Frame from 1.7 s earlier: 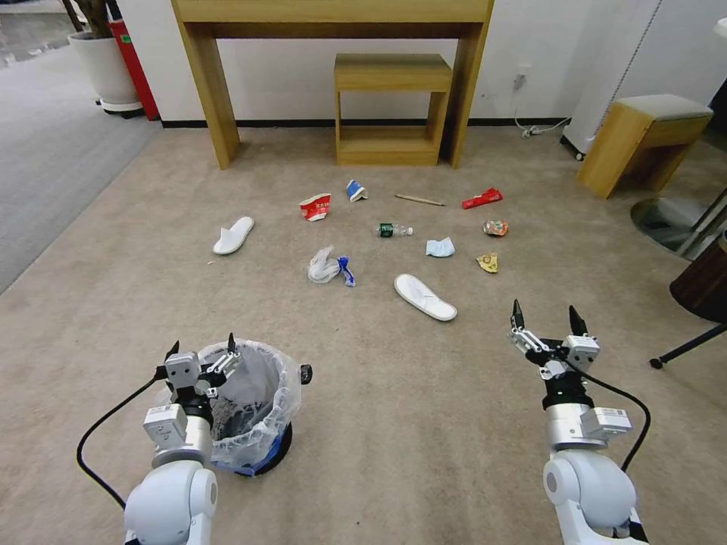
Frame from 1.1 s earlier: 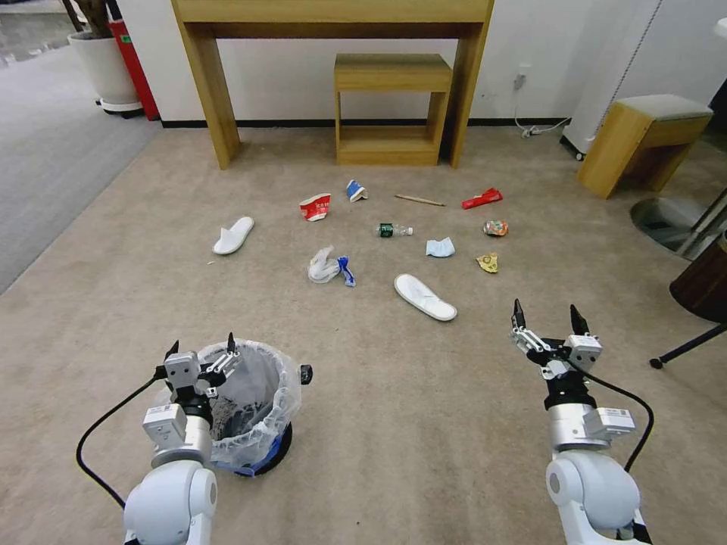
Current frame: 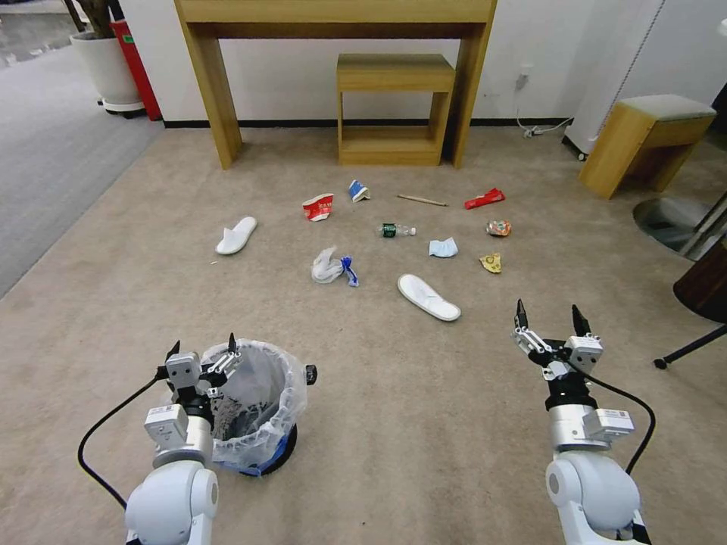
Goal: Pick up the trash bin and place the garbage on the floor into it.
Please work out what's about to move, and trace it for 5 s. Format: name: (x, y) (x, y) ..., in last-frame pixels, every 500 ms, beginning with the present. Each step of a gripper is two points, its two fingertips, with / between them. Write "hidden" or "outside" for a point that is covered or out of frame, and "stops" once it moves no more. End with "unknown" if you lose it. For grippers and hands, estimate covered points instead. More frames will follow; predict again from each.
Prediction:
trash bin with plastic liner: (240, 406) (244, 406) (246, 407) (246, 410) (245, 412) (244, 420) (242, 428) stops
robot's left gripper: (181, 347)/(235, 338) (181, 347)/(235, 338) (183, 349)/(237, 340) (182, 349)/(236, 340) (183, 348)/(238, 339) (184, 347)/(238, 339) (187, 349)/(240, 341) (183, 369)/(236, 358) (170, 412)/(227, 397) (156, 440)/(217, 423) (160, 451)/(220, 434)
robot's right gripper: (575, 309)/(520, 303) (575, 308)/(519, 303) (576, 307)/(524, 303) (579, 309)/(524, 304) (577, 308)/(525, 304) (577, 310)/(520, 305) (576, 312)/(519, 306) (585, 315)/(527, 309) (597, 323)/(538, 315) stops

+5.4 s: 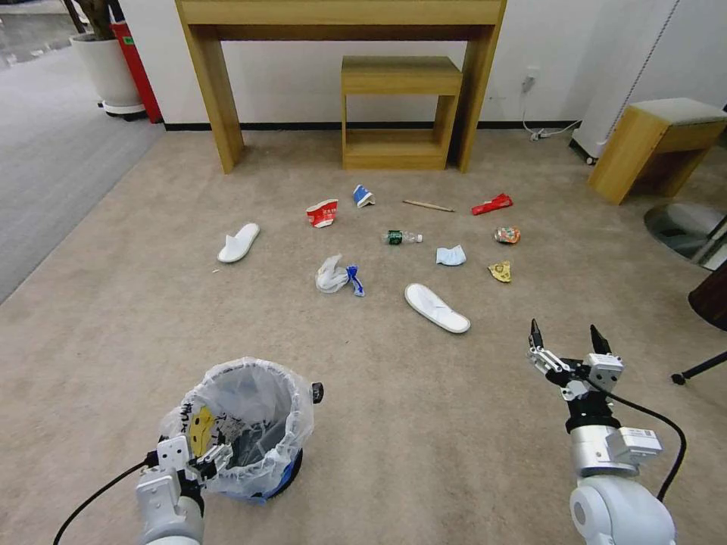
robot's left gripper: (166, 455)/(223, 437) (164, 450)/(221, 431) (156, 442)/(214, 422) (157, 445)/(213, 425) (158, 448)/(213, 428) (162, 453)/(215, 433) (174, 452)/(208, 438) (181, 452)/(208, 441) (191, 450)/(206, 444) (199, 448)/(204, 446) (199, 444)/(203, 442)
robot's right gripper: (593, 329)/(534, 323) (586, 329)/(530, 324) (584, 334)/(528, 330) (583, 336)/(527, 332) (579, 337)/(525, 334) (577, 339)/(523, 336) (577, 341)/(523, 337) (574, 342)/(522, 339) (572, 343)/(522, 341) stops

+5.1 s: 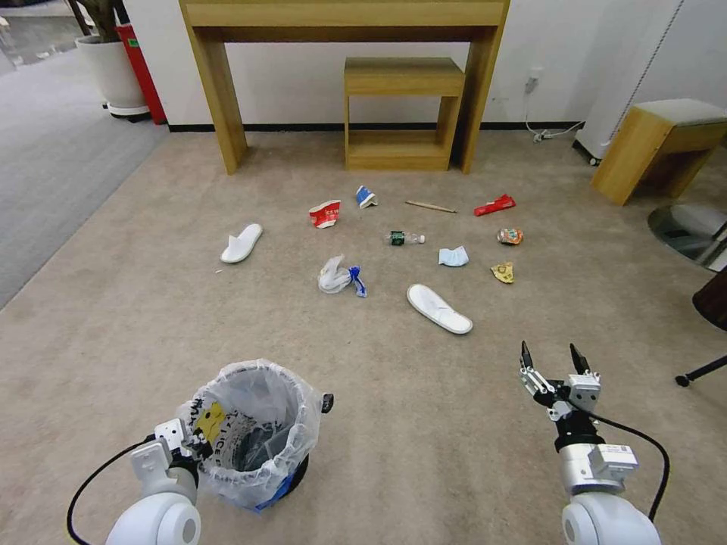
trash bin with plastic liner: (251, 435) (251, 432) (252, 432) (253, 428) (256, 416) (252, 405) (248, 395) (243, 392) (239, 396) stops
robot's left gripper: (199, 444)/(203, 442) (198, 442)/(200, 441) (200, 429)/(201, 429) (203, 416)/(203, 416) (209, 405)/(209, 405) (205, 389)/(206, 389) (199, 382)/(200, 382) (190, 385)/(191, 384) (184, 391)/(184, 390) stops
robot's right gripper: (572, 348)/(524, 345) (572, 348)/(524, 346) (571, 350)/(523, 348) (569, 351)/(521, 350) (571, 351)/(523, 350) (569, 355)/(521, 355) (573, 362)/(520, 360) (576, 366)/(522, 363) (581, 365)/(524, 362) (579, 360)/(524, 359) (576, 358)/(523, 358)

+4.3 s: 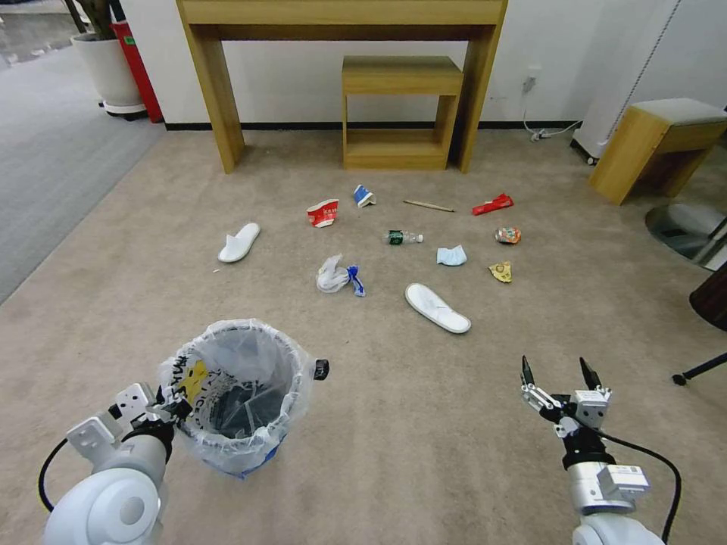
white slipper: (437, 308) (439, 316) (441, 325) (444, 341) (448, 358) (452, 377) (456, 395) (459, 415) (463, 436) (466, 444) (466, 444)
robot's right gripper: (582, 362)/(524, 360) (576, 359)/(523, 359) (573, 358)/(521, 358) (570, 358)/(518, 359) (568, 359)/(517, 359) (567, 360)/(516, 360) (566, 361)/(515, 361) (565, 361)/(514, 362) (566, 360)/(514, 361) (561, 354)/(508, 357) (552, 376)/(506, 389)

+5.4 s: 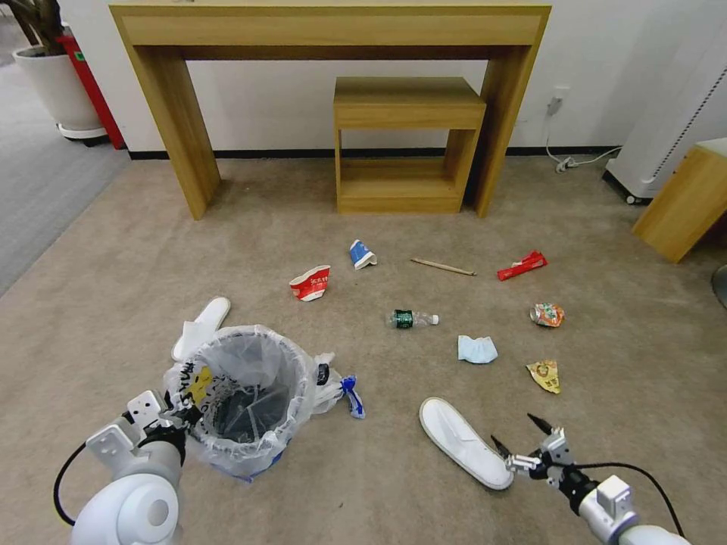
trash bin with plastic liner: (242, 402) (242, 405) (241, 407) (241, 410) (239, 412) (240, 413) (241, 413) (247, 411) (248, 411) (254, 414) (257, 415)
white slipper: (466, 444) (466, 444) (466, 444) (466, 444) (466, 444) (465, 439) (471, 436) (470, 396) (424, 317) (384, 284) (320, 296)
robot's left gripper: (191, 397)/(192, 397) (190, 399)/(191, 399) (192, 403)/(193, 403) (192, 405)/(193, 405) (191, 407)/(191, 406) (191, 408)/(191, 407) (192, 408)/(193, 407) (198, 406)/(198, 406) stops
robot's right gripper: (529, 418)/(493, 440) (503, 428)/(471, 452) (487, 435)/(459, 459) (476, 426)/(448, 451) (465, 425)/(442, 446) (449, 432)/(442, 438) (455, 432)/(455, 433) (457, 397)/(457, 397) (419, 325)/(419, 325) (381, 294)/(381, 294) (311, 306)/(311, 306)

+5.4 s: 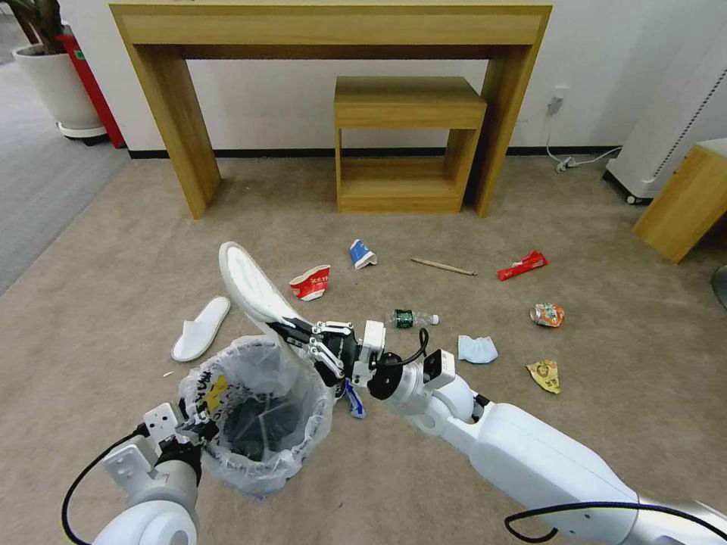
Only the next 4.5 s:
trash bin with plastic liner: (259, 416) (267, 413) (271, 410) (271, 406) (271, 402) (272, 399) (271, 399) (264, 400) (245, 406) (226, 412)
white slipper: (269, 307) (276, 314) (270, 323) (244, 336) (218, 348) (209, 357) (263, 415) (264, 432) (246, 437) (227, 444)
robot's left gripper: (204, 407)/(204, 406) (219, 399)/(220, 399) (220, 390)/(220, 390) (222, 383)/(222, 383) (228, 379)/(229, 379) (225, 374)/(226, 374) (226, 374)/(227, 374) (216, 377)/(217, 377) (194, 385)/(195, 385) (169, 392)/(170, 392)
robot's right gripper: (272, 321)/(272, 321) (276, 335)/(276, 335) (284, 332)/(284, 332) (260, 346)/(259, 346) (207, 365)/(207, 365) (222, 364)/(217, 378) (239, 348)/(222, 394) (286, 301)/(258, 348) (378, 258)/(344, 288) (477, 250)/(437, 273)

